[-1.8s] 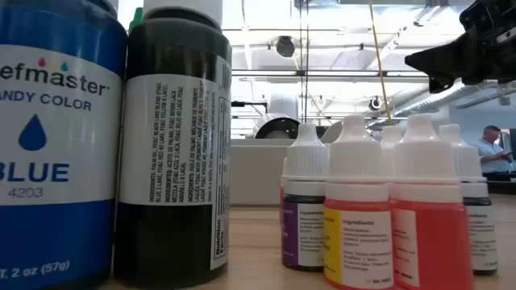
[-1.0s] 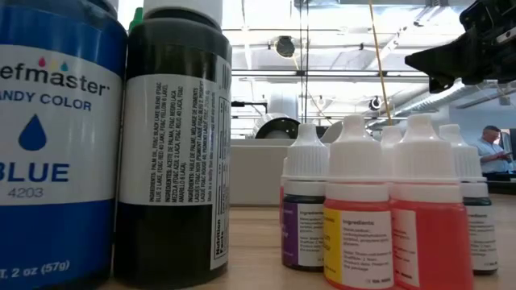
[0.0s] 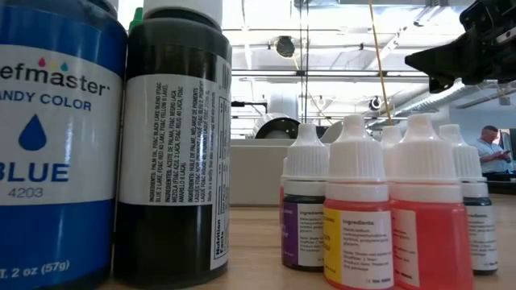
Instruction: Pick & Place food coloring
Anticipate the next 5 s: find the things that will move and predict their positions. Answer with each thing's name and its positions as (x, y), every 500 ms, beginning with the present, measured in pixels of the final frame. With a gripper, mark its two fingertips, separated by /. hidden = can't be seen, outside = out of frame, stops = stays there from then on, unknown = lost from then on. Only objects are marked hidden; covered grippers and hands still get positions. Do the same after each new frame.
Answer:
robot's left gripper: (124, 84)/(120, 83) (124, 84)/(120, 83) (124, 84)/(120, 83) (124, 84)/(120, 83) (124, 84)/(120, 83) (124, 84)/(120, 83) (124, 84)/(120, 83) (124, 84)/(120, 83) (124, 83)/(120, 81) (121, 77)/(117, 73) (129, 72)/(126, 69)

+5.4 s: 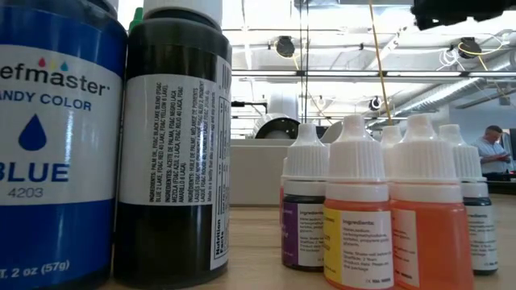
robot's left gripper: (127, 64)/(123, 61) (137, 82)/(134, 79) (143, 91)/(142, 88) (144, 80)/(143, 77) (144, 80)/(143, 78) (139, 75)/(136, 71) (126, 57)/(120, 54) (147, 15)/(142, 8) outside (94, 45)/outside (133, 79)/(64, 8)
robot's right gripper: (411, 29)/(411, 29) (452, 72)/(448, 73) (459, 91)/(410, 100) (435, 137)/(391, 138) (436, 136)/(390, 138) (449, 63)/(419, 71) (410, 57)/(410, 57) (414, 73)/(414, 73) (421, 67)/(421, 67) stops

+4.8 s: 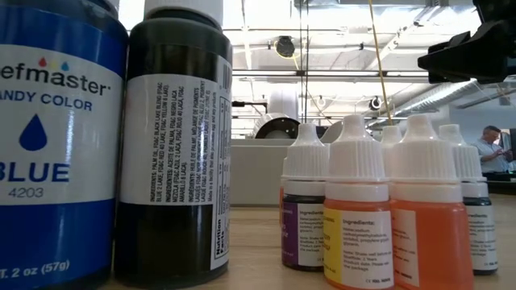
robot's left gripper: (135, 64)/outside (127, 81)/(50, 5) (111, 74)/(58, 26) (90, 68)/(42, 28) outside outside (193, 14)/(194, 3) (212, 39)/(215, 33) (221, 75)/(226, 73) (214, 87)/(221, 84) (206, 106)/(213, 104)

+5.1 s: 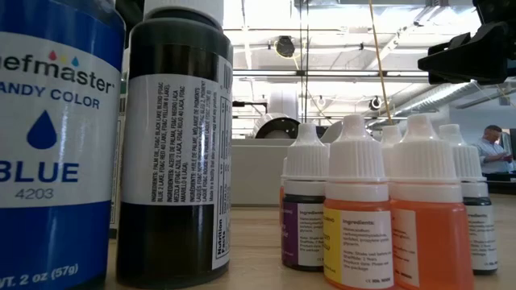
robot's left gripper: (206, 106)/(213, 104) (212, 114)/(219, 113) (215, 131)/(223, 131) (213, 134)/(221, 133) (205, 138)/(217, 138) (208, 132)/(223, 134) (194, 36)/(198, 28) (159, 29)/(159, 29) outside (118, 7)/(117, 7) (119, 19)/(116, 18)
robot's right gripper: (420, 67)/(420, 67) (420, 67)/(420, 67) (420, 69)/(420, 69) (420, 69)/(420, 69) (420, 69)/(420, 69) (420, 69)/(420, 69) (422, 77)/(422, 77) (421, 73)/(421, 73) (458, 18)/(458, 18) (449, 22)/(449, 22) (441, 25)/(441, 25)

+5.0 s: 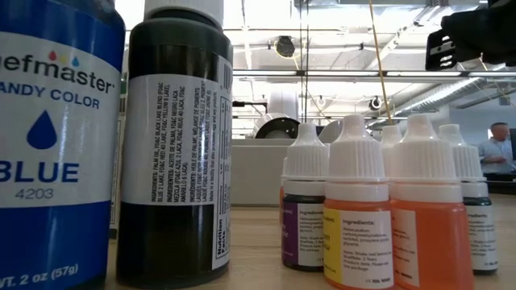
green food coloring bottle: (137, 129) (137, 129) (137, 129) (137, 129) (137, 129) (137, 129) (137, 129) (137, 129) (137, 129) (134, 103) (131, 76)
robot's left gripper: (119, 19)/(116, 18) (114, 18)/(112, 17) (131, 2)/(128, 1) outside outside (204, 10)/outside (195, 35)/outside (187, 69)/(124, 36) (198, 87)/(149, 63) (203, 90)/(157, 67) (193, 87)/(159, 69)
robot's right gripper: (441, 25)/(441, 25) (432, 15)/(432, 15) (432, 24)/(432, 24) (432, 22)/(432, 22) (432, 23)/(432, 23) (431, 21)/(431, 21) (431, 21)/(431, 21) (431, 18)/(431, 18) stops

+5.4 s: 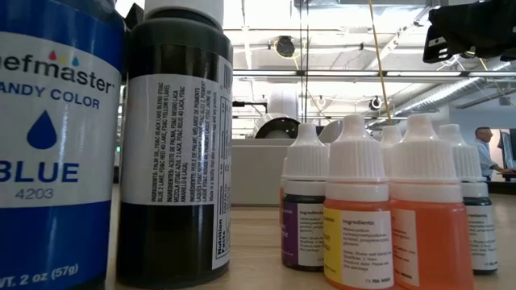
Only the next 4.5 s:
green food coloring bottle: (129, 52) (125, 32) (113, 20) hidden hidden hidden hidden hidden hidden hidden
robot's left gripper: (187, 79)/(164, 69) outside outside (195, 0)/outside (212, 70)/(219, 61) (212, 86)/(217, 82) (208, 91)/(212, 91) (210, 122)/(213, 126) (210, 126)/(213, 130) (206, 132)/(210, 137)

